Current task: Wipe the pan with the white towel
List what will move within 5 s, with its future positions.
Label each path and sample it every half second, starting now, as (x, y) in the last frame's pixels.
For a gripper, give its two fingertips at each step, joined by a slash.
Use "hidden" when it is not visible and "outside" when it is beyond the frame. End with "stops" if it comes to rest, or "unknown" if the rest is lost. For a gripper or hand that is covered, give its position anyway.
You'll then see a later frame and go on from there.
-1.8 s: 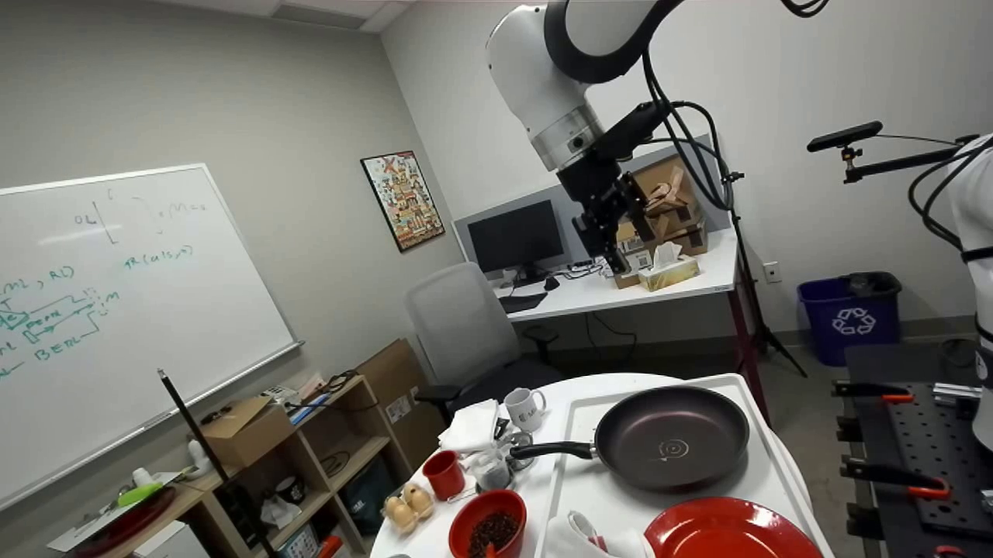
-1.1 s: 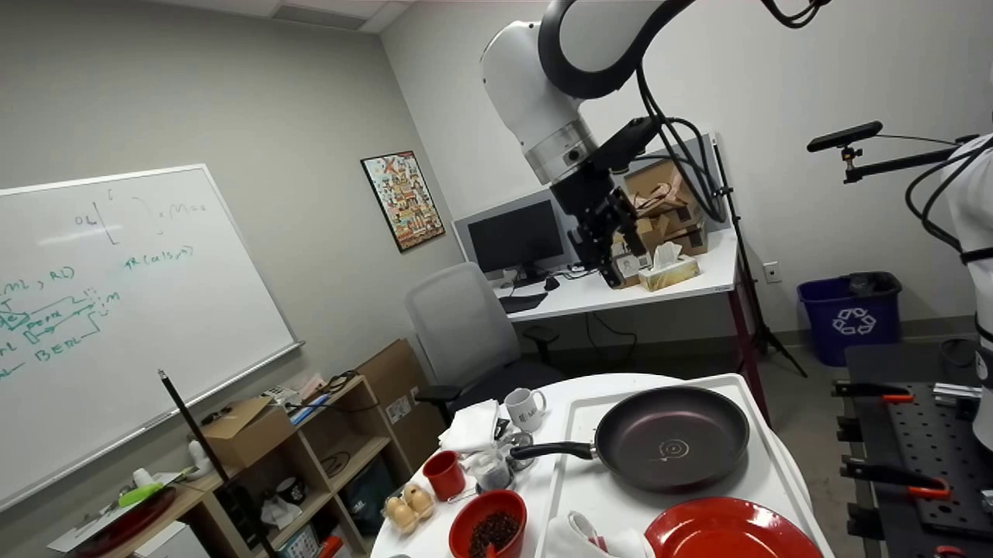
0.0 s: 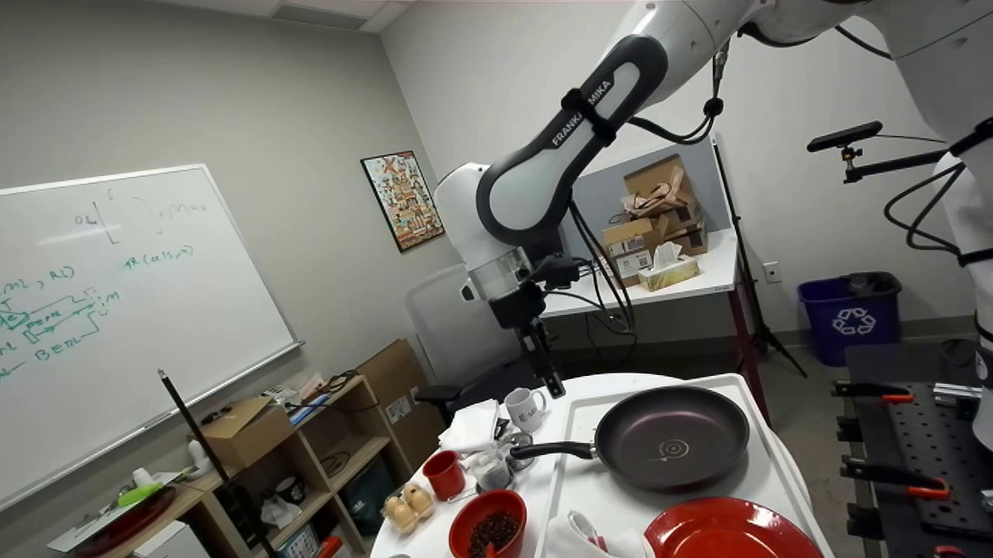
white towel: (596, 542) (596, 542) (596, 542) (596, 542) (596, 542) (596, 542) (596, 544) (596, 546) (593, 546) (580, 532) (564, 485)
gripper: (556, 370)/(559, 394) (545, 421)/(550, 449) (548, 438)/(553, 468) (548, 436)/(553, 466) (577, 481)/(588, 512) (589, 517)/(603, 553) (590, 546)/outside (590, 555)/outside outside (575, 539)/(578, 546) (558, 469)/(560, 476)

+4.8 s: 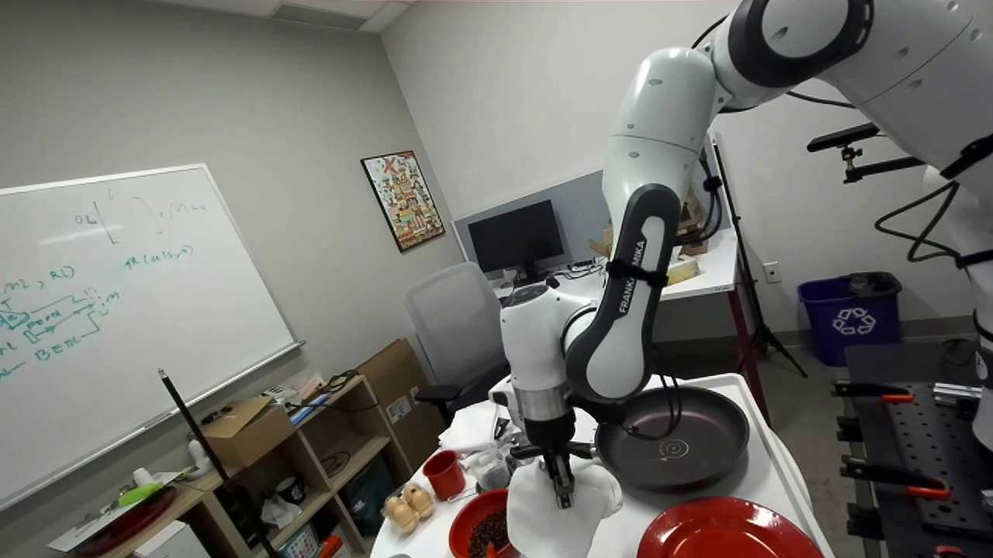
white towel: (560, 512) (570, 445) (609, 421) (647, 435) (666, 459) (659, 472) (658, 477) (668, 477) (678, 477) (685, 475) (698, 468)
gripper: (561, 499)/(564, 506) (569, 432)/(570, 439) (608, 405)/(608, 411) (648, 420)/(648, 425) (662, 464)/(664, 471) (656, 484)/(659, 490) (656, 489)/(659, 495) (664, 491)/(666, 496) (683, 489)/(685, 493) (696, 487)/(697, 491) (713, 472)/(713, 476)

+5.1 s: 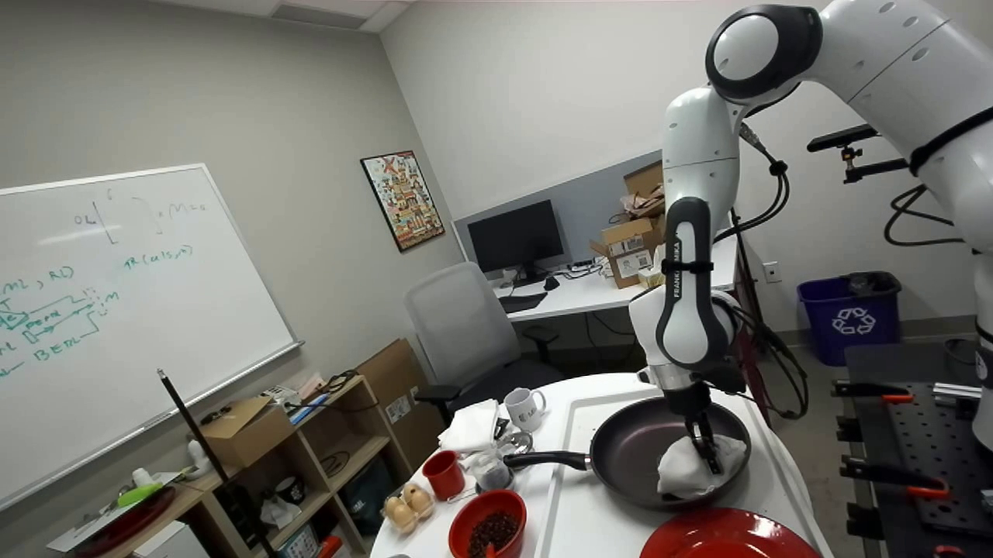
white towel: (700, 467) (702, 449) (704, 431) (702, 422) (680, 446) (659, 469) (650, 480) (658, 479) (678, 475) (696, 468) (709, 451)
gripper: (715, 469)/(716, 474) (727, 453)/(728, 459) (723, 426)/(723, 431) (699, 407)/(700, 413) (656, 428)/(658, 434) (656, 480)/(658, 486) (656, 489)/(658, 495) (661, 491)/(663, 496) (684, 488)/(684, 493) (711, 478)/(711, 483) (718, 447)/(718, 453)

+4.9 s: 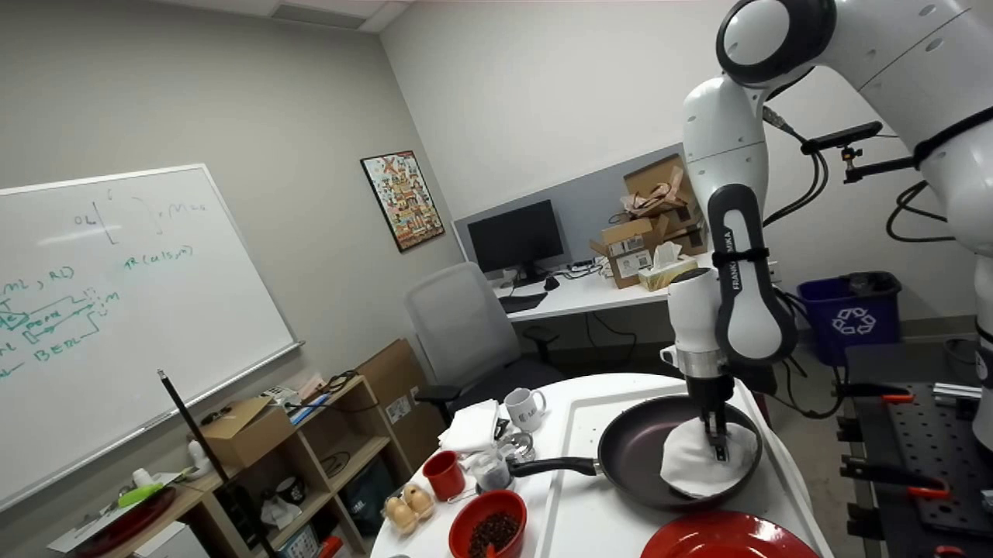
white towel: (708, 457) (711, 436) (686, 425) (657, 455) (625, 496) (582, 513) (566, 529) (567, 542) (575, 549) stops
gripper: (720, 456)/(720, 461) (713, 424)/(714, 430) (688, 413)/(689, 419) (662, 442)/(665, 449) (631, 483)/(636, 490) (591, 504)/(595, 511) (566, 520)/(569, 528) (569, 547)/(572, 555) (578, 556)/outside (573, 544)/outside (568, 495)/(583, 537)

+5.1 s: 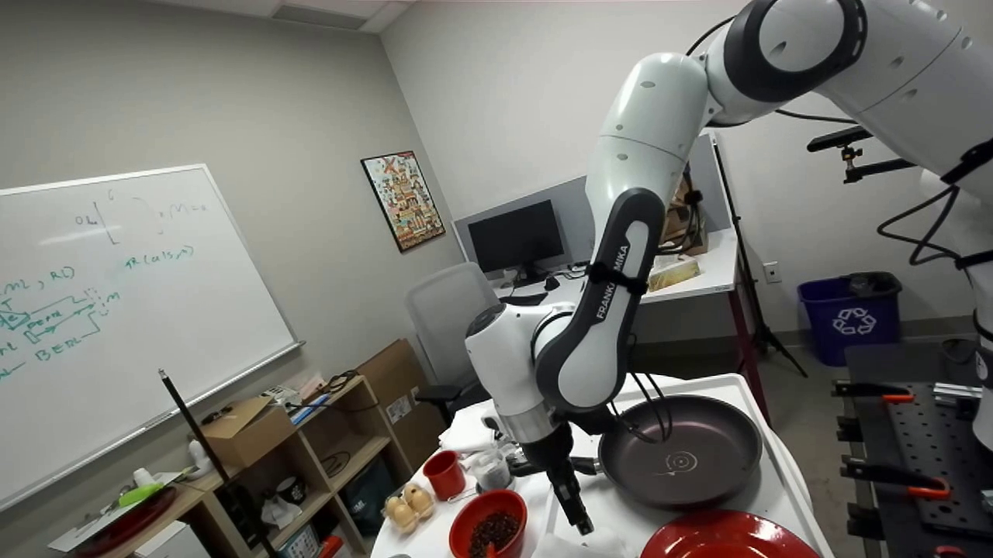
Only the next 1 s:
gripper: (571, 487)/(585, 529) (605, 435)/(611, 472) (633, 404)/(633, 437)

